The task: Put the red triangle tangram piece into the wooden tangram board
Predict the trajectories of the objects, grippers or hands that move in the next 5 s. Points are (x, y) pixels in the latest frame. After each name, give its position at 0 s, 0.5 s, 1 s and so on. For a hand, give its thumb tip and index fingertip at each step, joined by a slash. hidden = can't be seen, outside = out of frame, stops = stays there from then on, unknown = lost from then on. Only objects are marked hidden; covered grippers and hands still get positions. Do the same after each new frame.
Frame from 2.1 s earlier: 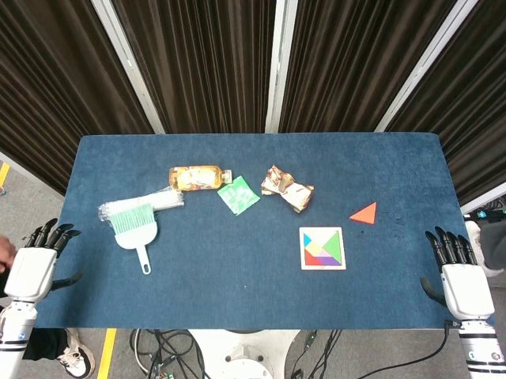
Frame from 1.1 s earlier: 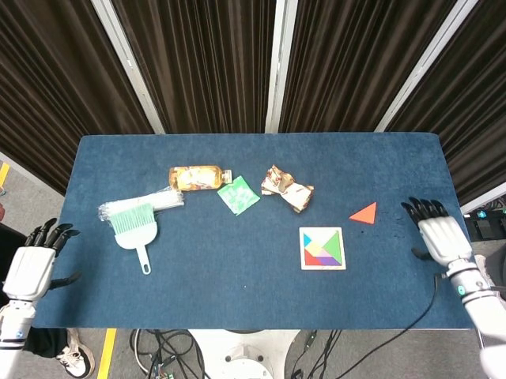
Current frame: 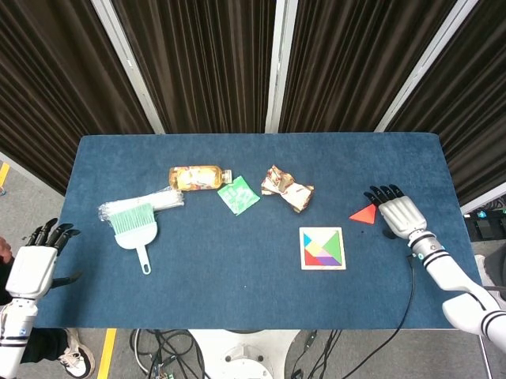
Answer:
red triangle tangram piece: (365, 214) (365, 214) (365, 215) (366, 216) (365, 217) (355, 221) (341, 232) (330, 233) (320, 235) stops
left robot hand: (82, 272)/(81, 231) (80, 274)/(79, 232) (79, 274)/(77, 232) (77, 274)/(76, 232) (78, 274)/(76, 233) (78, 275)/(75, 235) (73, 277)/(70, 235) (70, 277)/(68, 236) stops
right robot hand: (383, 231)/(364, 193) (376, 228)/(360, 197) (374, 227)/(362, 203) (374, 228)/(365, 205) (373, 229)/(364, 206) (360, 234)/(353, 210) (345, 243)/(341, 221) (336, 246)/(332, 224) (326, 248)/(322, 227) stops

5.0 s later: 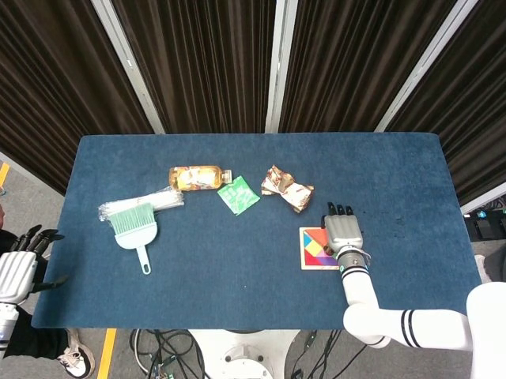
right robot hand: (325, 248)/(323, 227) (323, 248)/(320, 228) (323, 249)/(319, 229) (323, 249)/(319, 220) (321, 244)/(315, 210) (316, 235)/(309, 223) (309, 239)/(302, 232) stops

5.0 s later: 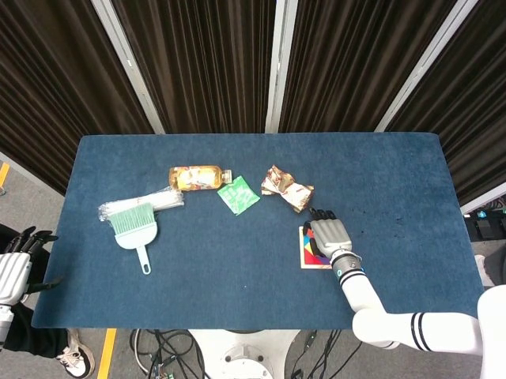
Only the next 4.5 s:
right robot hand: (311, 239)/(304, 233) (315, 238)/(308, 231) (322, 233)/(314, 225) (320, 234)/(313, 224) (319, 238)/(311, 227) (316, 237)/(308, 226) (321, 251)/(313, 240) (323, 253)/(316, 242) (322, 251)/(315, 241) (362, 239)/(351, 203)

